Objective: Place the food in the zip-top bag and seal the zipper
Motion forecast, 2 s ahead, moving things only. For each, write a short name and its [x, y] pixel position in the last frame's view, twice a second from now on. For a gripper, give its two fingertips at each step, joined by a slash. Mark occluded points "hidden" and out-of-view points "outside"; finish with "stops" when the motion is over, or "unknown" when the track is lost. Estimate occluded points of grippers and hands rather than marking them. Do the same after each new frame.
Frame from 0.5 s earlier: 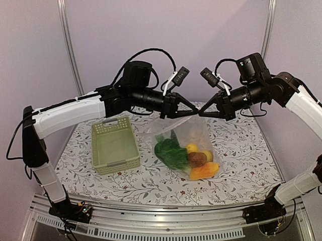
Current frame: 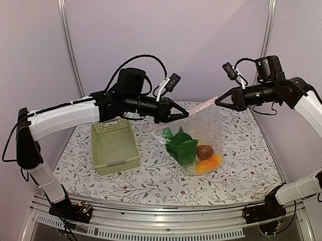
clear zip-top bag: [193, 137] [199, 132] [197, 125] [187, 120] [182, 143]
green leafy vegetable: [184, 149] [191, 144] [189, 137] [177, 126] [175, 146]
green cucumber: [174, 152] [182, 147] [181, 138] [170, 128] [165, 139]
yellow lemon: [197, 145] hidden hidden [185, 118] [186, 133]
brown potato: [205, 152] [209, 147] [207, 141] [192, 129] [193, 143]
pale yellow round fruit: hidden hidden [203, 144] [195, 130] [194, 133]
orange mango: [209, 164] [212, 158] [210, 154] [192, 136] [187, 128]
robot's left gripper: [187, 114]/[187, 115] [167, 123]/[168, 124] [160, 118]/[161, 118] [155, 98]/[156, 99] [143, 142]/[147, 154]
robot's right gripper: [217, 102]/[217, 102] [226, 97]/[226, 97] [223, 95]/[223, 95] [210, 89]/[210, 89] [222, 136]/[226, 132]

